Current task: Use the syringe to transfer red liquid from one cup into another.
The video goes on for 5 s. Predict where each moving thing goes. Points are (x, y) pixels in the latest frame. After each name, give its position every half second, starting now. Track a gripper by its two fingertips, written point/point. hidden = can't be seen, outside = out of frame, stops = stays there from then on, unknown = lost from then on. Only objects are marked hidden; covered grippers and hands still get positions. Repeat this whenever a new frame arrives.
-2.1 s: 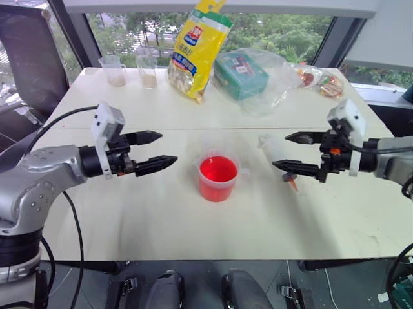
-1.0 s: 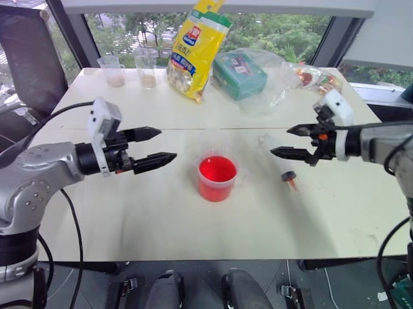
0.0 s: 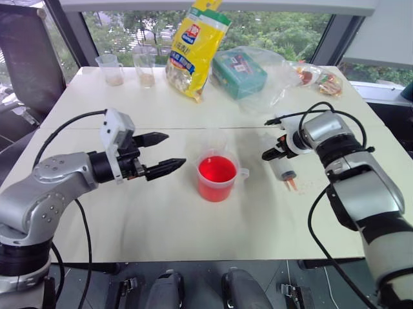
clear plastic syringe: (278, 159) (262, 147) (239, 134) (220, 127) (217, 141) (216, 140) (215, 141) (217, 140) (220, 138) stops
left gripper: (170, 136)/(187, 160) (175, 126)/(191, 150) (182, 114)/(197, 139) (191, 105)/(204, 130) (206, 108)/(216, 135) (208, 111)/(218, 140) (217, 112)/(225, 135) (221, 111)/(226, 124) (225, 110)/(228, 114) (225, 107)/(228, 111) (223, 104)/(228, 113)
right gripper: (281, 144)/(261, 158) (263, 136)/(246, 145) (244, 122)/(224, 132) (228, 114)/(205, 125) (223, 128)/(204, 141) (221, 127)/(203, 141) (219, 128)/(202, 143) (222, 129)/(204, 142) stops

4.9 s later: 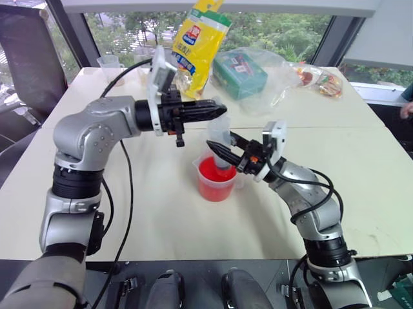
clear plastic syringe: (220, 136) (218, 133) (219, 97) (215, 90) (211, 106) (212, 108) (212, 108) (212, 111) (216, 107) (235, 89) (253, 71)
left gripper: (225, 106)/(228, 109) (217, 98)/(227, 125) (172, 91)/(185, 115) (176, 66)/(194, 88) (197, 58)/(215, 80) (208, 70)/(223, 88) (214, 73)/(218, 76) (215, 78)/(219, 81) (212, 81)/(217, 85) (197, 90)/(206, 102) (181, 100)/(195, 119)
right gripper: (226, 131)/(206, 141) (223, 126)/(204, 136) (227, 90)/(203, 102) (223, 82)/(201, 90) (217, 95)/(198, 104) (217, 98)/(199, 107) (218, 97)/(200, 106) (218, 98)/(200, 107) (221, 93)/(203, 101) (237, 76)/(220, 83) (254, 60)/(238, 65)

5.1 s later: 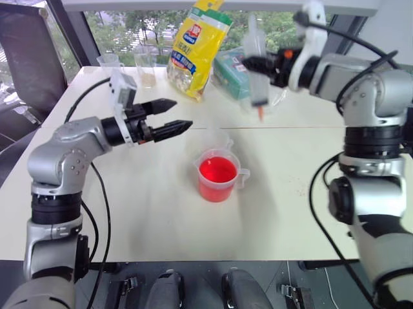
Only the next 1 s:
clear plastic syringe: (257, 67) (289, 155) (289, 165)
left gripper: (177, 102)/(193, 122) (178, 110)/(194, 130) (179, 115)/(194, 136)
right gripper: (257, 57)/(241, 62) (290, 139)/(273, 148) (290, 142)/(268, 153)

